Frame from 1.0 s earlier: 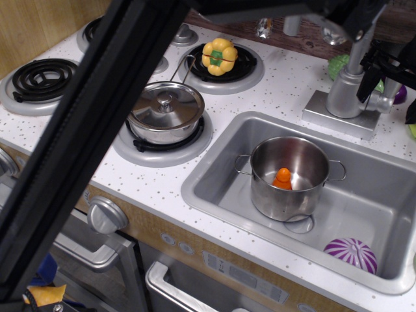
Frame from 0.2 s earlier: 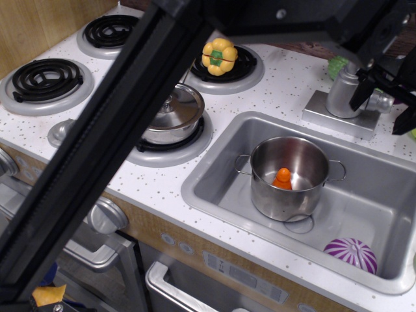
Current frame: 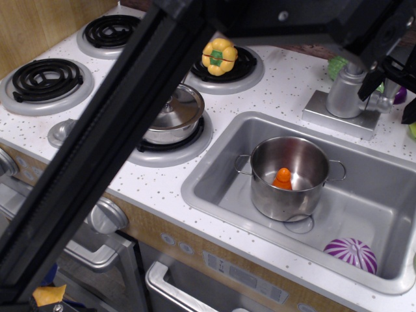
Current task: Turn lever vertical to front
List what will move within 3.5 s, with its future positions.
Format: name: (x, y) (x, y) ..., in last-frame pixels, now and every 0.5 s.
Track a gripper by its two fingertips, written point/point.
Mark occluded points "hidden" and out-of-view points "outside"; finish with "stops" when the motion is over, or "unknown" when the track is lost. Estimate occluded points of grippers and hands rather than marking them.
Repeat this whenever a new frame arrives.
silver faucet lever: (387, 94) (388, 93) (389, 93) (387, 95) (386, 97) (382, 106) (378, 112) (377, 115)
black robot gripper: (362, 100)/(404, 123) (371, 92)/(408, 114) (380, 83)/(412, 105) (377, 89)/(406, 104) (374, 95)/(400, 103) (367, 118)/(394, 124) (361, 137)/(388, 142) (359, 142)/(385, 148)

